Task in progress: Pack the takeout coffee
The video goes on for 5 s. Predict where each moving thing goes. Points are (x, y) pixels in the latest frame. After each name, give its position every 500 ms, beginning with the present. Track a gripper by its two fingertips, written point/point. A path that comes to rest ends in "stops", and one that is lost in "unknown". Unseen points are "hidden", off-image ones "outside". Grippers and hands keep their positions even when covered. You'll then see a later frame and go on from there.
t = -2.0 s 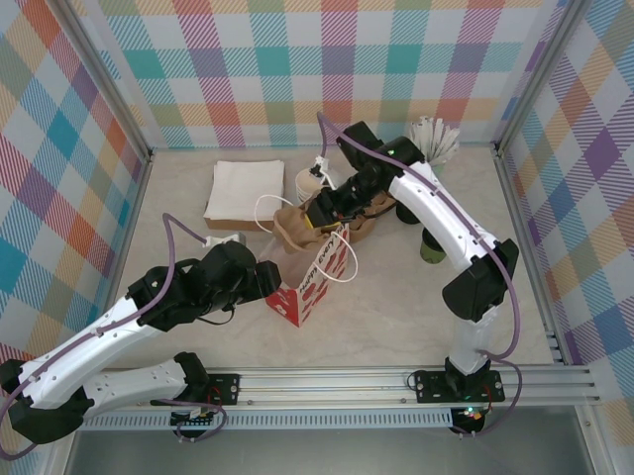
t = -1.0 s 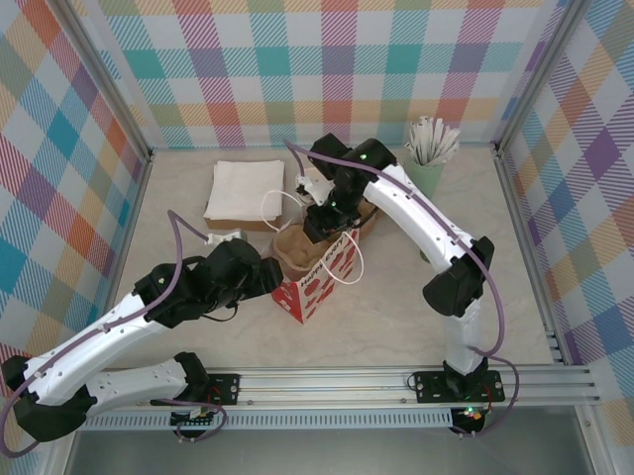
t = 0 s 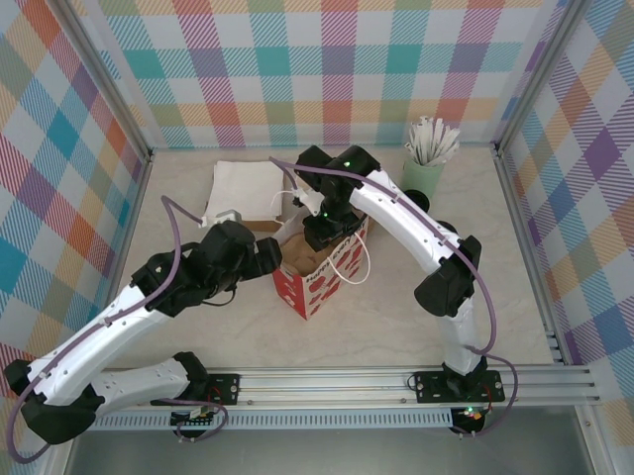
brown pulp cup carrier: (313, 248) (313, 249) (312, 251) (311, 253) (312, 255) (313, 259) (313, 262) (314, 266) stops
robot's left gripper: (237, 259)/(272, 249) (251, 244)/(286, 236) (242, 233)/(276, 224) (243, 231)/(277, 222) (246, 232)/(279, 224) (246, 232)/(280, 224) (246, 231)/(279, 223) (240, 229)/(272, 220) (225, 233)/(259, 223) stops
robot's right gripper: (317, 248)/(327, 242) (317, 248)/(326, 242) (317, 250)/(326, 244) (317, 253)/(326, 246) (316, 254)/(325, 247) (318, 260)/(327, 254) (320, 267)/(329, 260) (323, 273)/(331, 266) (321, 275)/(333, 264) (316, 272)/(333, 258) (312, 266)/(330, 251)

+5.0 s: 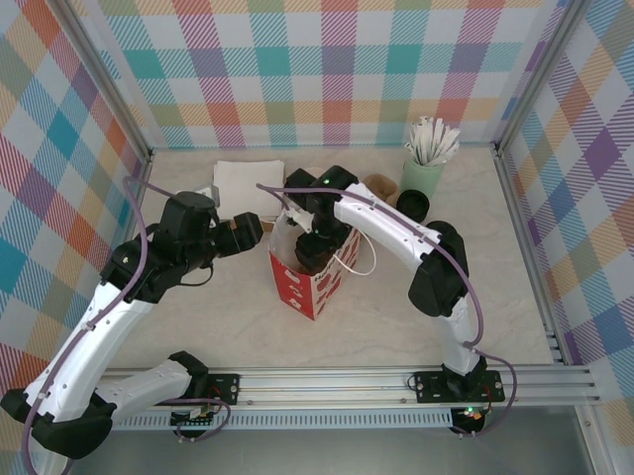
robot's left gripper: (220, 234)/(254, 224) (219, 235)/(253, 225) (219, 235)/(253, 225) (233, 220)/(266, 216) (278, 182)/(308, 189) (299, 180)/(324, 193) (311, 189)/(316, 193) (298, 190)/(298, 190) (293, 199)/(293, 199) (291, 200)/(291, 200) (270, 202)/(287, 192)
robot's right gripper: (311, 265)/(330, 250) (310, 255)/(332, 238) (313, 239)/(338, 219) (330, 211)/(366, 189) (381, 205)/(420, 201) (388, 210)/(426, 211) (392, 211)/(430, 213) (404, 209)/(441, 216) (428, 205)/(465, 217) (426, 211)/(463, 222) (430, 223)/(469, 230)

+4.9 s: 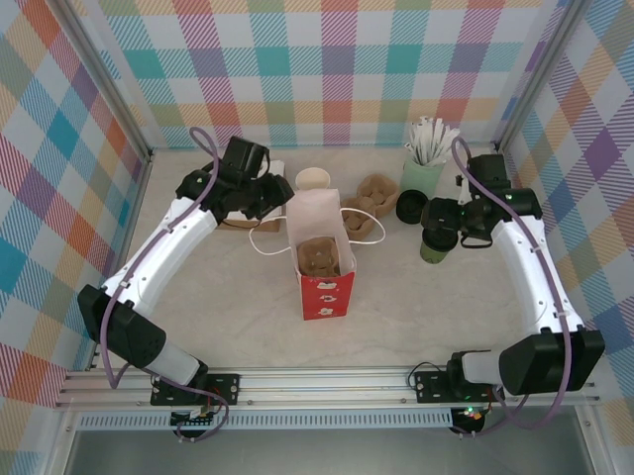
green coffee cup with black lid: (437, 242) (437, 242) (438, 242) (439, 241) (439, 240) (439, 241) (441, 241) (440, 245) (440, 244) (439, 232) (437, 210)
robot's left gripper: (275, 203)/(287, 195) (245, 199)/(274, 190) (237, 209)/(271, 201) (236, 209)/(271, 201) (235, 208)/(270, 201) (235, 208)/(271, 201) (255, 179)/(289, 185) (294, 177)/(317, 195) (306, 192)/(314, 199) (308, 195)/(311, 196) (304, 199)/(306, 200)
robot's right gripper: (430, 219)/(469, 227) (426, 240)/(463, 246) (423, 248)/(458, 256) (422, 239)/(457, 246) (422, 238)/(455, 243) (423, 239)/(454, 243) (425, 240)/(454, 245) (423, 243)/(453, 249) (424, 242)/(454, 248) (423, 229)/(454, 235) (419, 204)/(451, 209)

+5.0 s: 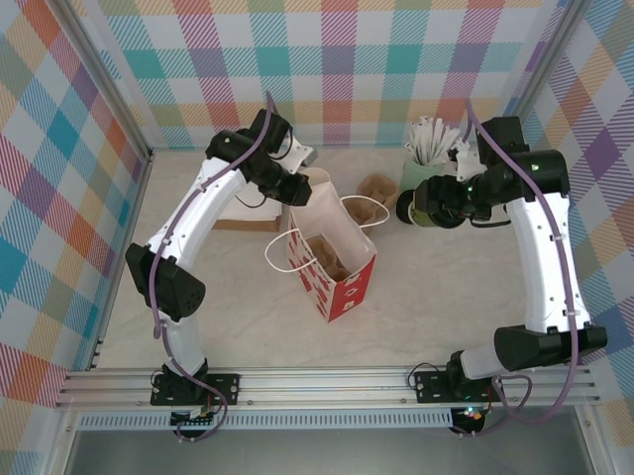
green coffee cup with black lid: (437, 210) (379, 210) (344, 225) (338, 236) (336, 243) (338, 249) (341, 254) (345, 258) (346, 260) stops
robot's left gripper: (304, 199)/(306, 200) (307, 199)/(309, 200) (308, 200)/(310, 201) (308, 204)/(311, 204) (307, 206)/(311, 207) (307, 206)/(311, 207) (308, 206)/(311, 207) (305, 206)/(312, 209) (296, 202)/(308, 206) (287, 203)/(300, 207) (286, 205)/(299, 209)
robot's right gripper: (419, 205)/(452, 209) (359, 205)/(391, 201) (325, 229)/(357, 221) (315, 238)/(347, 229) (316, 246)/(348, 236) (321, 250)/(353, 239) (324, 257)/(354, 244) (327, 262)/(357, 249) (331, 266)/(360, 252) (331, 268)/(360, 254) (330, 273)/(358, 259)

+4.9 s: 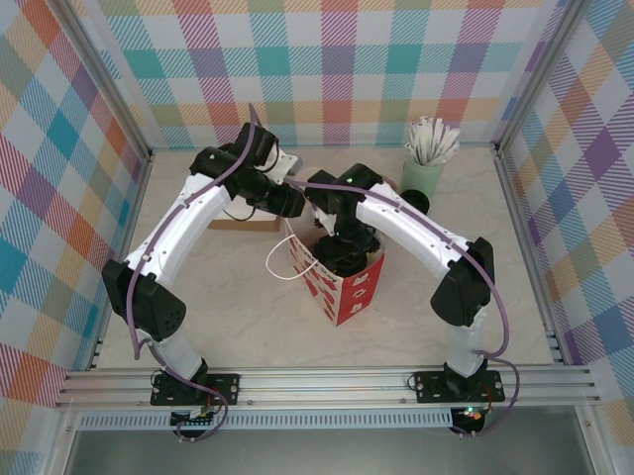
robot's right gripper: (330, 273)/(358, 259) (330, 276)/(357, 262) (330, 278)/(356, 263) (330, 279)/(356, 264) (329, 279)/(355, 263) (331, 280)/(356, 265) (331, 281)/(357, 265) (331, 281)/(357, 265) (331, 281)/(357, 265) (330, 281)/(356, 265) (330, 288)/(355, 273)

